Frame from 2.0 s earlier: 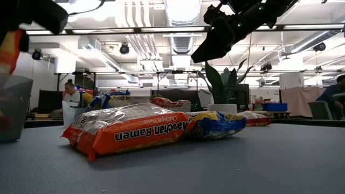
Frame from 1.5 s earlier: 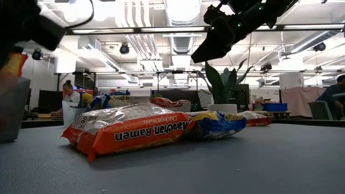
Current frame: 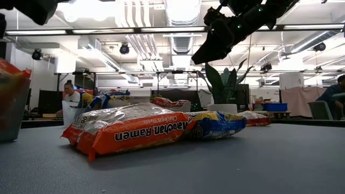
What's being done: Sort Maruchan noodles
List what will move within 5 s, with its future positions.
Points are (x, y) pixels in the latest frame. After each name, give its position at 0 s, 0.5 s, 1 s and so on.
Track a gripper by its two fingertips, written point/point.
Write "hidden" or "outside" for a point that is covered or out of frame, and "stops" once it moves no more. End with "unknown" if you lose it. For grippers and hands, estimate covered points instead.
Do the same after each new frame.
blue and yellow ramen packet: (210, 125) (210, 125) (210, 125) (210, 125) (207, 125) (198, 125) (188, 125) (178, 124) (169, 122) (161, 121) (161, 121)
orange chicken ramen packet: (126, 130) (126, 130) (126, 130) (126, 130) (123, 130) (116, 131) (109, 131) stops
robot's left gripper: outside outside outside outside (116, 21)/(116, 21) (137, 32)/(137, 32) (136, 34)/(136, 34) (134, 60)/(134, 60) (145, 66)/(145, 66) (155, 98)/(155, 98) (139, 120)/(139, 120)
robot's right gripper: (193, 59)/(195, 62) (193, 59)/(195, 62) (193, 59)/(195, 63) (193, 60)/(197, 66) (197, 62)/(198, 70) (207, 100)/(207, 101) (177, 116)/(178, 117) (169, 96)/(170, 96) (199, 90)/(199, 91) (195, 94)/(197, 96) (191, 95)/(203, 108)

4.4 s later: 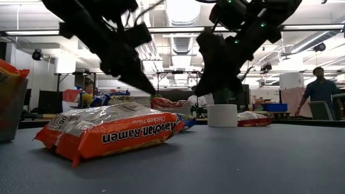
blue and yellow ramen packet: (161, 121) (161, 121) (160, 120) (159, 119) (157, 118) (156, 117) (156, 115) (157, 111) (157, 107) (157, 106) (161, 110)
robot's left gripper: (156, 91)/(156, 91) (139, 120)/(139, 120) (141, 130)/(141, 130) (138, 134)/(138, 134) (142, 132)/(142, 132) (147, 129)/(147, 129) (145, 113)/(145, 113) (138, 68)/(137, 66) (136, 89)/(136, 83) (145, 100)/(143, 95) (151, 106)/(151, 104)
robot's right gripper: (196, 93)/(197, 95) (193, 95)/(203, 105) (182, 101)/(199, 118) (167, 108)/(182, 127) (164, 106)/(176, 124) (167, 111)/(172, 119) (167, 104)/(171, 109) (167, 102)/(170, 102) (161, 94)/(163, 92) (159, 91)/(161, 89) (160, 90)/(162, 88)

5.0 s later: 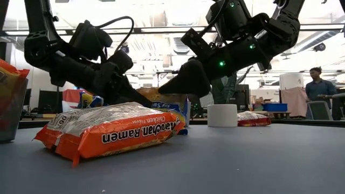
blue and yellow ramen packet: (161, 110) (157, 74) (121, 60) (87, 73) (82, 89) (84, 97) (85, 101) stops
robot's left gripper: (151, 106)/(151, 104) (153, 77)/(153, 74) (125, 55)/(127, 55) (87, 63)/(90, 64) (86, 83)/(88, 85) (85, 97)/(86, 99) (92, 90)/(94, 93) (93, 76)/(94, 78) (91, 80)/(91, 80) (88, 95)/(88, 95) (104, 76)/(104, 76)
robot's right gripper: (160, 90)/(162, 88) (173, 56)/(175, 57) (188, 16)/(190, 19) (187, 22)/(189, 25) (188, 26)/(190, 28) (188, 28)/(190, 30) (189, 30)/(191, 32) (190, 32)/(191, 34) (191, 37)/(193, 39) (191, 37)/(193, 39) (187, 47)/(190, 50)

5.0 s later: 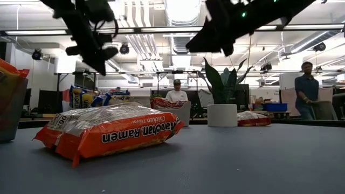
orange chicken ramen packet: (108, 131) (108, 131) (108, 131) (107, 132) (139, 126) (139, 126) (139, 126) (139, 126) (137, 127) (127, 127) (128, 127)
robot's left gripper: (104, 76)/(104, 76) (126, 46)/(126, 46) (122, 31)/(122, 31) (120, 23)/(120, 23) (123, 31)/(123, 31) (122, 65)/(122, 65) (126, 101)/(126, 101) (119, 119)/(119, 119) (111, 131)/(111, 131) (101, 115)/(101, 115) (84, 123)/(84, 123)
robot's right gripper: (187, 47)/(190, 50) (165, 51)/(167, 55) (150, 77)/(152, 82) (124, 112)/(124, 112) (149, 112)/(149, 112) (180, 91)/(180, 91) (186, 96)/(187, 97) (183, 101)/(195, 114) (178, 96)/(194, 118) (165, 104)/(181, 128) (157, 99)/(171, 125)

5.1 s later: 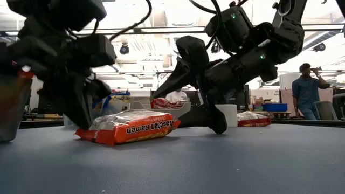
orange chicken ramen packet: (128, 127) (126, 127) (120, 126) (119, 125) (119, 123) (123, 118) (114, 94) (80, 36) (40, 32) (6, 41) (3, 51)
robot's left gripper: (86, 129)/(86, 129) (86, 133)/(86, 133) (85, 134)/(85, 134) (85, 134)/(85, 134) (85, 131)/(85, 131) (102, 91)/(102, 91) outside outside outside outside outside
robot's right gripper: (155, 99)/(169, 126) (148, 100)/(162, 128) (132, 113)/(148, 141) (135, 118)/(143, 133) (137, 113)/(140, 119) (143, 111)/(144, 112) (135, 83)/(135, 83) (106, 25)/(106, 25) (60, 25)/(60, 25) (19, 41)/(20, 41) (12, 46)/(14, 46)

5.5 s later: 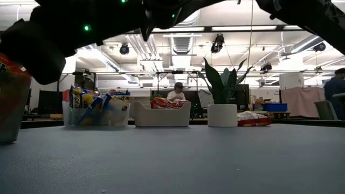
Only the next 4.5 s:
orange chicken ramen packet: (8, 90) (8, 90) (8, 90) (7, 93) (6, 95) (5, 95) (2, 95) (3, 93) stops
robot's left gripper: outside outside (39, 3)/(39, 3) outside outside outside outside outside outside outside
robot's right gripper: outside/(6, 44) (22, 50)/(28, 44) (72, 60)/(75, 56) (123, 87)/(123, 85) (132, 68)/(133, 67) (139, 68)/(140, 67) (139, 68)/(140, 68) (138, 68)/(140, 68) (135, 64)/(136, 63) (137, 68)/(138, 67)

